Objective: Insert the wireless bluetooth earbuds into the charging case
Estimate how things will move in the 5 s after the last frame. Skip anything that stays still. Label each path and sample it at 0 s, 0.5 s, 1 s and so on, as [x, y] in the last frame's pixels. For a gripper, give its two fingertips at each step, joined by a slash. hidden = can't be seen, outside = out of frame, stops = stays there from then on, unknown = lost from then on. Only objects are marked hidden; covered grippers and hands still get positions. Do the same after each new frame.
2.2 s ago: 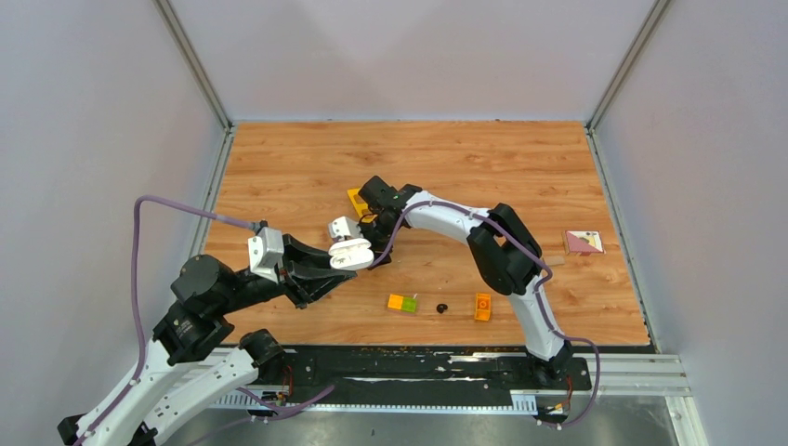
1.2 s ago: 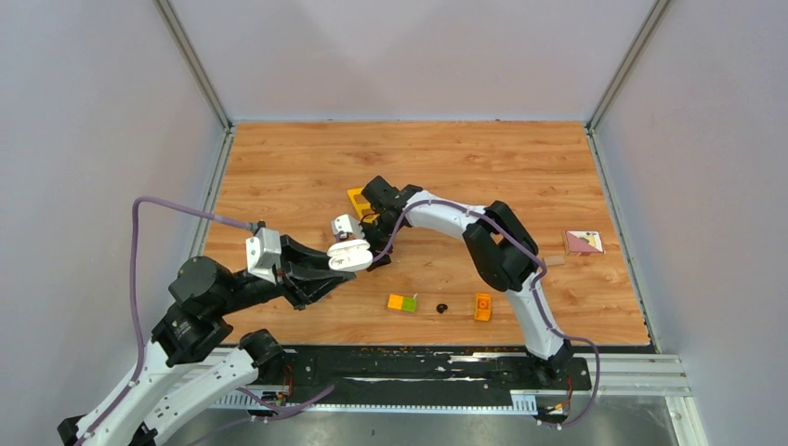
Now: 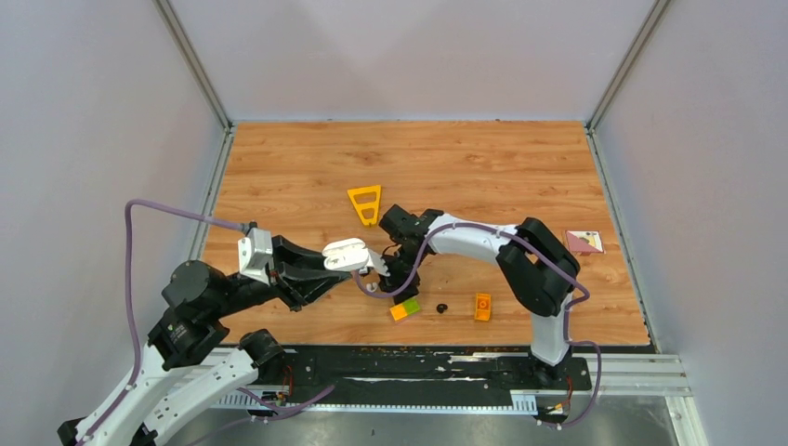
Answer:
white charging case: [345, 255] [333, 233] [321, 215] [319, 216] [318, 218] [318, 218] [318, 219] [346, 234] [376, 253] [384, 261] [384, 260]
white earbud: [371, 287] hidden hidden hidden hidden hidden hidden hidden hidden [413, 267] [399, 270]
robot's left gripper: [350, 260]/[353, 269] [332, 224]/[338, 230] [327, 222]/[333, 228] [325, 223]/[331, 229] [325, 225]/[330, 231] [324, 225]/[330, 231] [324, 225]/[330, 231] [344, 232]/[349, 238] [379, 266]/[382, 274] stops
robot's right gripper: [397, 303]/[392, 291] [373, 302]/[369, 293] [371, 298]/[368, 290] [369, 297]/[366, 288] [367, 290]/[365, 284] [369, 281]/[367, 276] [369, 276]/[369, 275] [399, 243]/[398, 242] [445, 228]/[445, 226] [416, 271]/[415, 269] [398, 271]/[398, 269]

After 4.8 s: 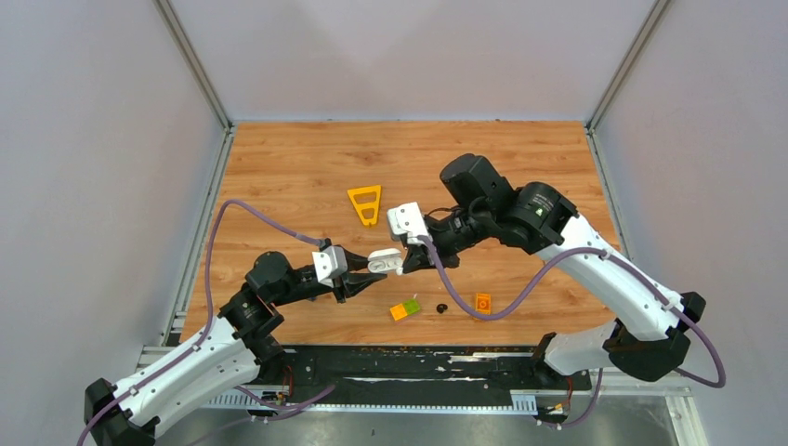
robot's right gripper: [404, 270]/[403, 268] [392, 261]/[391, 259] [392, 262]/[392, 261] [392, 263]/[391, 261] [391, 264]/[390, 262] [391, 265]/[389, 260] [410, 268]/[406, 253] [411, 284]/[402, 248] [402, 288]/[392, 252] [450, 229]/[458, 196] [478, 255]/[492, 236]

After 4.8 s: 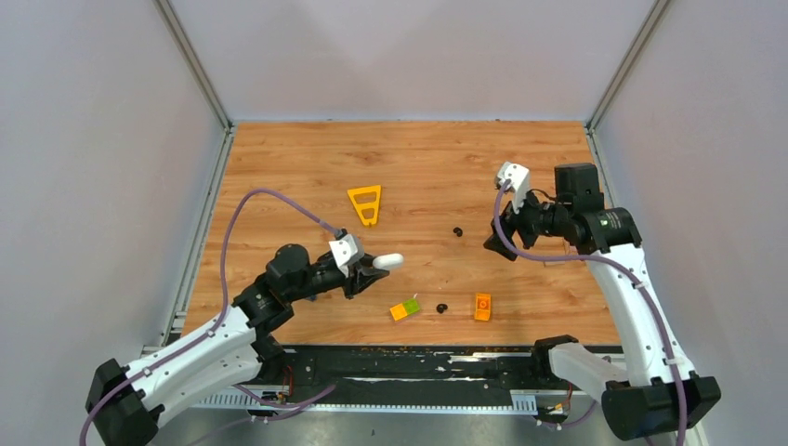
white charging case: [388, 261] [413, 246] [426, 245] [427, 251] stops
robot's left gripper: [385, 263]/[388, 270] [403, 252]/[408, 254] [431, 254]/[435, 252] [426, 261]/[433, 256] [389, 261]/[400, 259] [330, 232]/[346, 241] [302, 234]/[321, 244] [302, 240]/[318, 250] [304, 251]/[318, 261] [327, 255]/[339, 267] [347, 249]/[358, 262]
robot's right gripper: [484, 245]/[499, 220] [475, 264]/[490, 244] [484, 256]/[502, 235] stops

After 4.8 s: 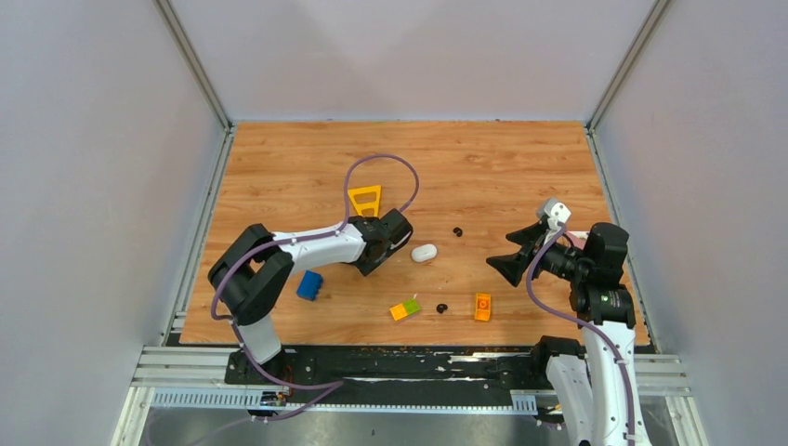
black charging case: hidden hidden [350, 256] [351, 257] [353, 259] [383, 270] [409, 280] stops
robot's left gripper: [347, 251]/[358, 264] [340, 246]/[354, 262] [353, 236]/[361, 252] [347, 247]/[355, 263] [354, 252]/[358, 265] [396, 273]/[398, 286] [411, 272]/[415, 291] [384, 232]/[404, 250] [340, 257]/[363, 261] [333, 257]/[355, 258] [332, 259]/[354, 259]
robot's right gripper: [487, 257]/[504, 235] [487, 258]/[504, 236] [487, 258]/[504, 236] [486, 258]/[503, 237] [486, 259]/[503, 237] [487, 257]/[504, 236] [488, 257]/[506, 237] [472, 263]/[481, 240] [431, 277]/[433, 252] [413, 279]/[411, 255] [414, 289]/[411, 270]

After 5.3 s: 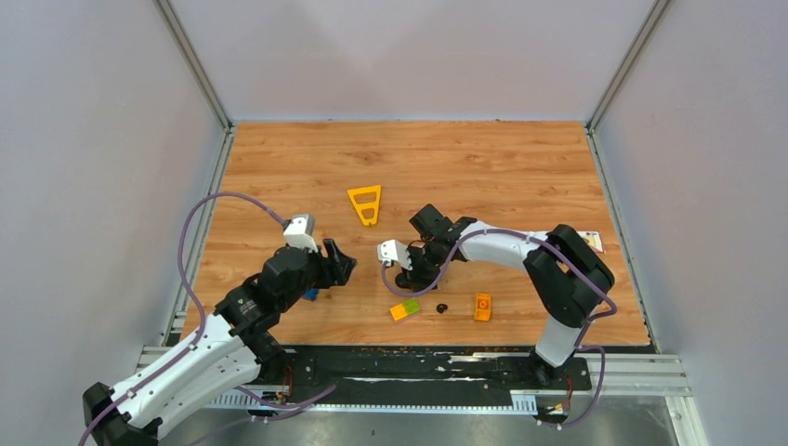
black charging case: [409, 280] [408, 268] [405, 269] [403, 269] [404, 274] [413, 286] [420, 291] stops
robot's left gripper: [332, 260]/[354, 259] [361, 273]/[378, 272] [390, 271]/[403, 271] [400, 274]/[408, 273] [406, 273]/[410, 272] [409, 286]/[412, 291] [417, 289]/[420, 296] [419, 290]/[421, 297] [420, 291]/[422, 298] [429, 289]/[432, 298] [429, 288]/[431, 300]
robot's right gripper: [414, 290]/[412, 275] [413, 272]/[412, 257] [413, 278]/[411, 262] [414, 282]/[412, 266] [414, 281]/[412, 266] [423, 271]/[421, 250] [431, 295]/[428, 278] [431, 300]/[429, 284] [429, 297]/[428, 291] [432, 295]/[430, 287] [435, 294]/[433, 286]

